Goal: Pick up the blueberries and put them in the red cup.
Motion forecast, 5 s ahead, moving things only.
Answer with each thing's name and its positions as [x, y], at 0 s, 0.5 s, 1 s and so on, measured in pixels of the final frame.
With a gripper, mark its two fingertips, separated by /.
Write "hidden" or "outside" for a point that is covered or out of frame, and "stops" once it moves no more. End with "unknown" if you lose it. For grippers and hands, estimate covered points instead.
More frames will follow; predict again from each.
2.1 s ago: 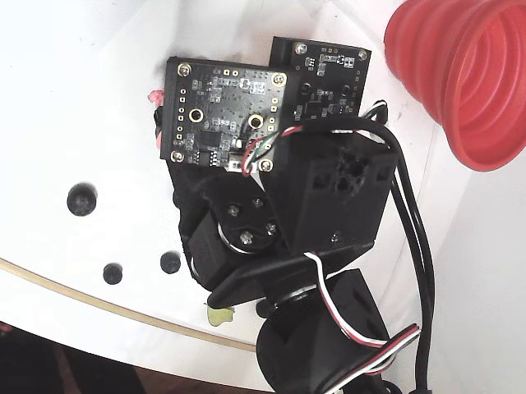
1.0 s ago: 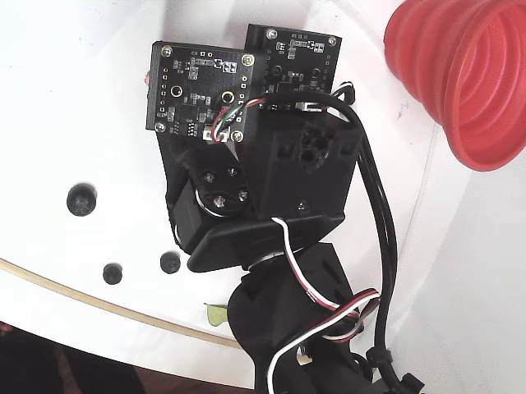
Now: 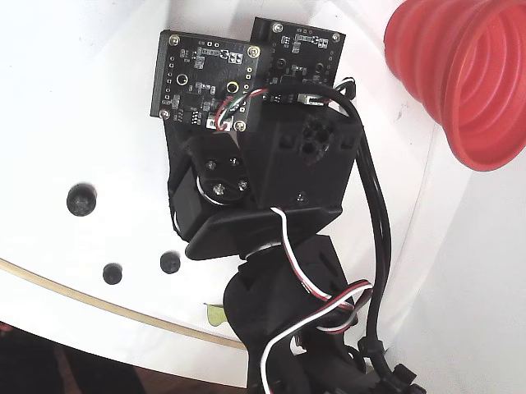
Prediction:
black gripper with pink tips: [162, 70]/[200, 80] [177, 72]/[217, 82] [193, 78]/[234, 88] [219, 94]/[263, 102] [274, 87]/[316, 95] [315, 85]/[358, 96] [356, 88]/[394, 102] [396, 91]/[431, 108] [455, 89]/[482, 111] [505, 97]/[524, 121] [494, 94]/[516, 117]

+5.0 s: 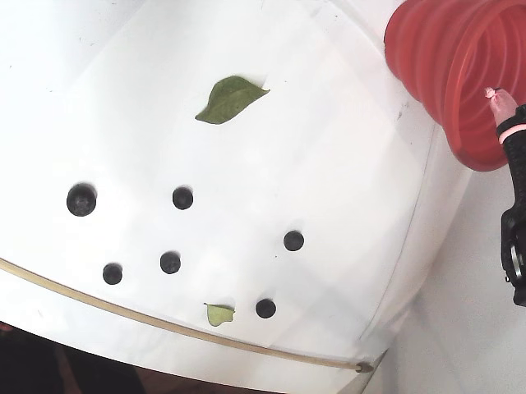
black gripper with pink tips: [494, 94]/[516, 117] [481, 121]/[506, 143] [457, 170]/[487, 185] [426, 232]/[459, 240] [386, 285]/[420, 288] [346, 316]/[380, 317] [316, 321]/[350, 324] [299, 313]/[333, 317] [288, 301]/[322, 308] [290, 274]/[323, 286] [285, 260]/[320, 273]

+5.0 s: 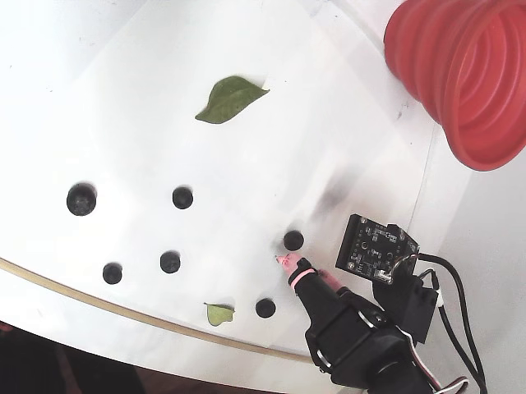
blueberry: [293, 240] [293, 240] [293, 240] [293, 239] [291, 237] [290, 236] [292, 241] [302, 256] [318, 262] [334, 268] [365, 253]
black gripper with pink tips: [285, 260]/[320, 273] [282, 247]/[311, 258] [278, 236]/[302, 244] [275, 231]/[299, 239] [274, 231]/[297, 237] [274, 231]/[296, 237] [276, 235]/[298, 241] [285, 252]/[307, 257] [300, 258]/[323, 264] [315, 264]/[339, 271] [347, 248]/[370, 257]

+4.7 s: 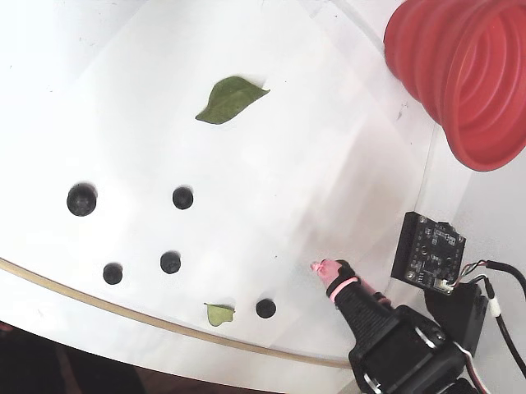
blueberry: [340, 271] [382, 242] [415, 218] hidden hidden hidden hidden hidden hidden hidden hidden
black gripper with pink tips: [321, 267]/[345, 273] [364, 236]/[387, 246] [406, 206]/[427, 219] [448, 176]/[464, 193] [489, 146]/[501, 167] [497, 140]/[509, 161] [508, 143]/[519, 165] [493, 167]/[510, 187] [436, 224]/[465, 236] [391, 270]/[422, 276] [362, 294]/[393, 300]

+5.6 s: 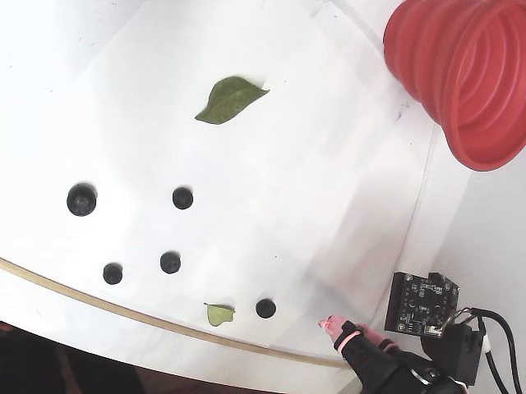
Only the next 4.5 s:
black gripper with pink tips: [328, 323]/[358, 328] [301, 329]/[331, 334] [286, 321]/[315, 328] [282, 313]/[311, 320] [265, 313]/[295, 320] [249, 313]/[279, 320] [247, 306]/[273, 312] [245, 302]/[268, 307] stops

